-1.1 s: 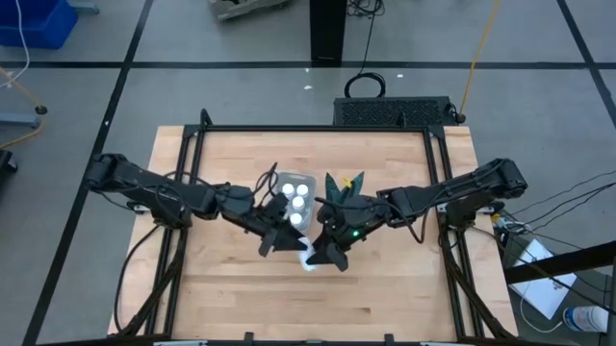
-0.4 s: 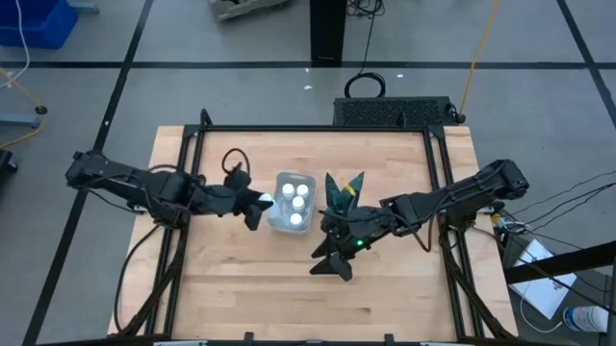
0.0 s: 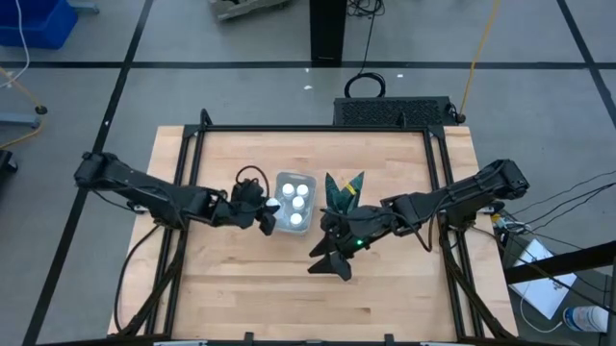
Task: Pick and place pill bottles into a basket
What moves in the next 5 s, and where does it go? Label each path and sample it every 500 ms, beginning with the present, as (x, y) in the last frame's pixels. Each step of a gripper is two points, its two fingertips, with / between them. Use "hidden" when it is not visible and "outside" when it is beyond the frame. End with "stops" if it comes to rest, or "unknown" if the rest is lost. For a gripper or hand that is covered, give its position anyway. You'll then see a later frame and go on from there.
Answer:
white pill bottle: (273, 209) (284, 208) (287, 208) stops
robot's left gripper: (273, 199)/(280, 205) (282, 199)/(288, 205) (286, 199)/(293, 206) (287, 201)/(296, 209) (281, 196)/(285, 200) (248, 193)/(248, 194) (233, 199)/(233, 201) (234, 203)/(234, 207) (248, 213)/(248, 217) (245, 214)/(244, 218) (237, 210)/(237, 214)
robot's right gripper: (307, 268)/(309, 255) (306, 268)/(308, 255) (306, 268)/(308, 255) (306, 267)/(307, 253) (300, 261)/(299, 245) (298, 245)/(298, 240) (344, 200)/(344, 198) (380, 220)/(380, 219) (392, 218)/(391, 217) (399, 216)/(399, 215) (392, 217)/(392, 216)

